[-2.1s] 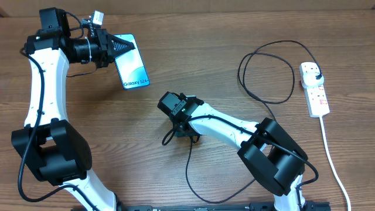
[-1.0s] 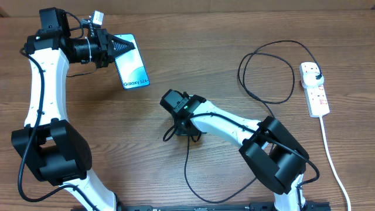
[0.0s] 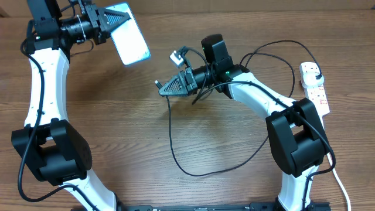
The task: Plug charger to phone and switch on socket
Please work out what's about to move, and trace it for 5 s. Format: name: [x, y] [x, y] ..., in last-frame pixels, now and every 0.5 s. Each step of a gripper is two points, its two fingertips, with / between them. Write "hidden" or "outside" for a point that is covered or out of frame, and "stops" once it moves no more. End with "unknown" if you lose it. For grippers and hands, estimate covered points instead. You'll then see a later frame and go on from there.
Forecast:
Galaxy smartphone with blue screen: [128, 34] [128, 21] [133, 15] [136, 16] [135, 16] [134, 15] [134, 14] stops
black charger cable: [243, 104] [239, 97] [236, 94] stops
robot's left gripper: [128, 15]/[128, 15] outside outside outside outside stops
robot's right gripper: [161, 92]/[161, 92] [153, 70]/[153, 70] [152, 57]/[152, 57] [152, 56]/[152, 56] [152, 56]/[152, 56] [152, 53]/[152, 53] stops

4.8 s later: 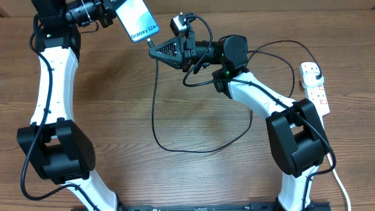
robot's right gripper: [152, 52]/[152, 52] [152, 51]/[152, 51] [152, 51]/[152, 51] [153, 50]/[153, 50] [153, 50]/[153, 50] [153, 50]/[153, 50] [153, 50]/[153, 50] [153, 50]/[153, 50] [153, 52]/[153, 52] [153, 52]/[153, 52] [157, 36]/[155, 55]

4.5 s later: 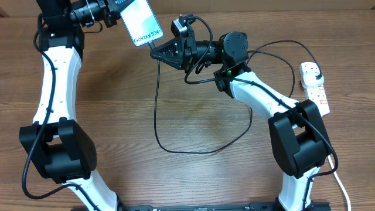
Galaxy smartphone with blue screen: [138, 16] [135, 18] [132, 20] [132, 23] [139, 29] [158, 55] [169, 76] [183, 87] stops
black charger cable: [236, 93] [234, 93] [232, 94] [230, 95] [230, 98] [233, 105] [233, 110] [236, 111] stops
robot's left gripper: outside outside [134, 1]/[134, 1] [131, 1]/[131, 1] [138, 9]/[138, 9] [161, 41]/[161, 41] [176, 65]/[176, 65] [188, 77]/[189, 76] [188, 79]/[189, 79] [185, 79]/[186, 79] [184, 79]/[185, 79]
robot's right gripper: [153, 52]/[153, 52] [157, 36]/[155, 55] [169, 31]/[166, 51] [183, 51]/[189, 74] [197, 82]/[213, 100] [203, 71]/[223, 86] [207, 55]/[227, 68] stops

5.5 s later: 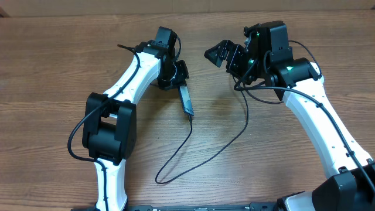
Galaxy smartphone with blue screen: [185, 94] [183, 104] [183, 108] stops
robot's left gripper: [184, 84]/[184, 84] [184, 93]/[184, 92] [184, 95]/[184, 95] [183, 99]/[184, 98] [183, 99]/[184, 98] [181, 99]/[184, 99] [181, 100]/[184, 99] stops

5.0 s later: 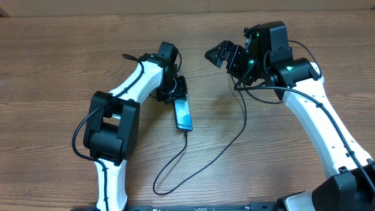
robot's left gripper: [179, 101]/[186, 98] [178, 101]/[186, 98] [178, 101]/[186, 98] [178, 101]/[187, 98] [177, 101]/[187, 98] [177, 101]/[187, 98] [177, 101]/[187, 98] [177, 101]/[188, 98] [172, 102]/[195, 95] [148, 102]/[175, 98] [127, 80]/[160, 76]

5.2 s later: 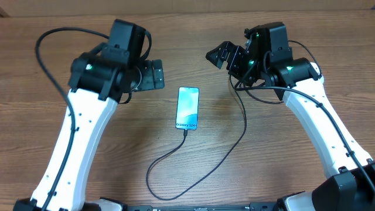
robot's right gripper: [209, 57]/[230, 70] [209, 57]/[230, 70] [246, 46]/[265, 63] [321, 57]/[339, 77] [322, 65]/[340, 82] [317, 68]/[335, 84] [305, 71]/[323, 85] stops

